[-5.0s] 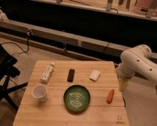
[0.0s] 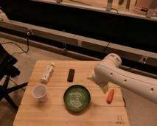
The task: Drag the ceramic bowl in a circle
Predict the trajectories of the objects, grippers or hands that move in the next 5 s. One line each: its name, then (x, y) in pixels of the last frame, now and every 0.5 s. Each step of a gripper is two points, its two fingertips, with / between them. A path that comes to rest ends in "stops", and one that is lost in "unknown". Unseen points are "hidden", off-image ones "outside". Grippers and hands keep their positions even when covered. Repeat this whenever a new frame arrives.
robot's right gripper: (105, 92)/(89, 79) (103, 92)/(88, 81) (101, 92)/(85, 82) (99, 93)/(83, 83) (97, 93)/(81, 85) (97, 93)/(81, 85) (96, 93)/(81, 86) (96, 94)/(80, 87) stops

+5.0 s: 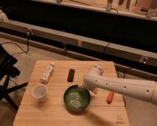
green ceramic bowl: (77, 98) (77, 97) (77, 96) (77, 95) (77, 94) (77, 93) (77, 92) (77, 91) (76, 90) (76, 89) (76, 88)
robot's right gripper: (95, 93)/(80, 87) (95, 94)/(80, 88) (94, 95)/(79, 90) (93, 94)/(80, 90) (89, 93)/(84, 91) (91, 90)/(90, 89) (86, 90)/(85, 90) (87, 92)/(86, 91) (87, 92)/(86, 91) (87, 93)/(86, 93) (88, 94)/(87, 93)

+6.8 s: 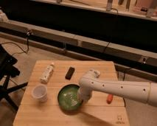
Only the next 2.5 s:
green ceramic bowl: (71, 98) (82, 97) (82, 90) (75, 92) (76, 97) (84, 99)
robot's right gripper: (84, 103)/(83, 103) (95, 102)/(94, 102) (94, 95)/(93, 95) (86, 96)/(85, 96) (92, 106)/(83, 102) (104, 106)/(92, 99)

